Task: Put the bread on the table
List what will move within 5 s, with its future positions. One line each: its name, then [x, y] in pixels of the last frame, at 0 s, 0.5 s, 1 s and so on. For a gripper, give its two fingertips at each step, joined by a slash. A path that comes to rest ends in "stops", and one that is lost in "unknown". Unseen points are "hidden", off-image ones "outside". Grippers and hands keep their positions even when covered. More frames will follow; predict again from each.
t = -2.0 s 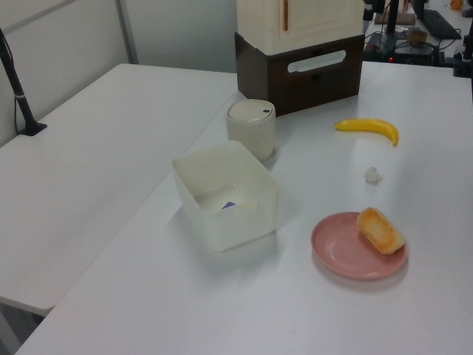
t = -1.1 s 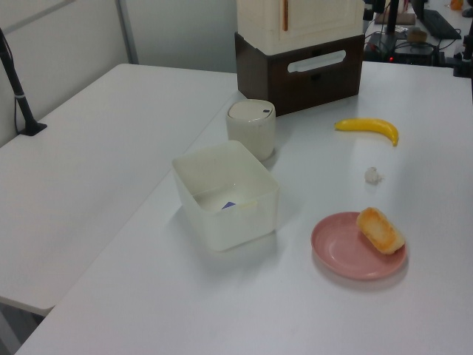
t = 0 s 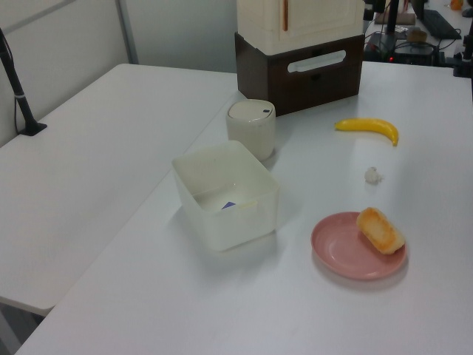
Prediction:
gripper: [380, 12]/[369, 20] [379, 13]/[368, 20] [376, 15]/[366, 23] [371, 20]/[362, 29] [362, 41]/[355, 50] [348, 82]/[343, 100] [353, 127]/[355, 152] [375, 168]/[381, 198] [383, 195]/[390, 228] [381, 201]/[387, 229] [385, 217]/[385, 219]

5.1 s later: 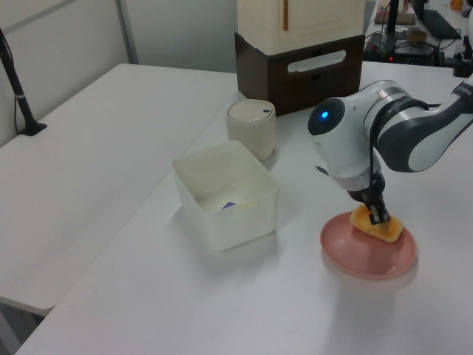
toasted bread: [377, 223] [358, 197] [344, 171] [331, 164] [326, 170] stops
gripper: [384, 217]/[385, 219] [369, 200]/[369, 201] [353, 166]/[353, 167] [340, 158]/[340, 160] [343, 144]/[338, 160] [338, 113]/[326, 135] [351, 52]/[332, 66] [365, 32]/[348, 45] [380, 9]/[363, 18] [382, 17]/[365, 27] [383, 15]/[366, 24]

